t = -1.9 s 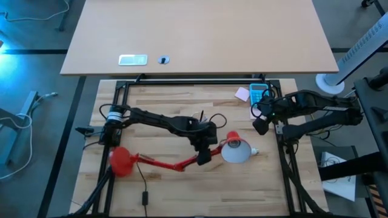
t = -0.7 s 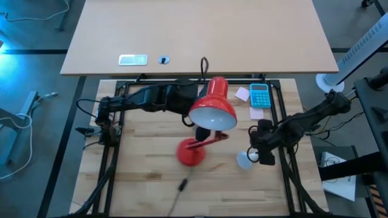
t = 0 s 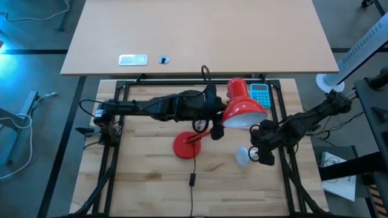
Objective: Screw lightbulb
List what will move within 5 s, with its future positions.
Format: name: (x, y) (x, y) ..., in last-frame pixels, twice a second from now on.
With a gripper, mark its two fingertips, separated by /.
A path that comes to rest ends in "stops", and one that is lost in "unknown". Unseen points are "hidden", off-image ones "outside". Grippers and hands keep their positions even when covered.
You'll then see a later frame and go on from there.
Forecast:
red desk lamp: (221, 117) (224, 115) (224, 115) (223, 116) (223, 116) (223, 116) (223, 117) (222, 118) (224, 118) (216, 115) (204, 117)
white lightbulb: (246, 156) (245, 150) (245, 148) (245, 147) (245, 147) (245, 148) (245, 151) (246, 155) (247, 158) (246, 157) (245, 153)
robot's left gripper: (236, 111)/(236, 113) (237, 107)/(238, 109) (238, 105)/(239, 108) (237, 102)/(239, 108) (227, 104)/(229, 113) (197, 126)/(198, 135) (189, 140)/(191, 146) (183, 146)/(184, 152) (188, 143)/(189, 149) stops
robot's right gripper: (256, 153)/(256, 140) (256, 153)/(256, 140) (250, 143)/(252, 129) (250, 125)/(252, 111) (244, 122)/(246, 107) (235, 117)/(235, 104) (231, 117)/(231, 109) (227, 119)/(227, 114) (228, 118)/(228, 116) (216, 116)/(216, 114) (205, 118)/(206, 117)

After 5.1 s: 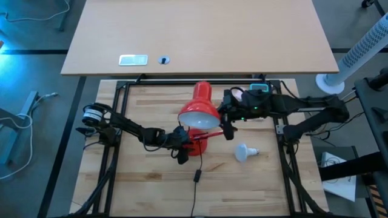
red desk lamp: (202, 118) (195, 122) stops
robot's left gripper: (191, 144)/(192, 149) (191, 143)/(192, 149) (191, 143)/(192, 148) (191, 143)/(193, 148) (186, 142)/(188, 149) (179, 132)/(181, 139) (168, 119)/(168, 126) (168, 119)/(167, 127) (165, 117)/(165, 124) (159, 119)/(158, 126) (153, 115)/(153, 123)
robot's right gripper: (203, 119)/(203, 117) (195, 122)/(196, 120) (203, 122)/(203, 116) (218, 117)/(219, 105) (227, 113)/(228, 102) (234, 104)/(235, 93) (255, 89)/(256, 82) (263, 98)/(263, 98) (260, 117)/(260, 117) (249, 133)/(249, 133) (246, 133)/(245, 133)

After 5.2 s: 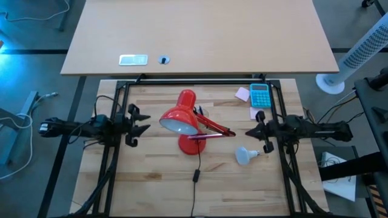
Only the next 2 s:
robot's left gripper: (152, 118)/(151, 125) (154, 129)/(153, 136) (156, 129)/(156, 136) (158, 131)/(158, 138) (158, 133)/(158, 140)

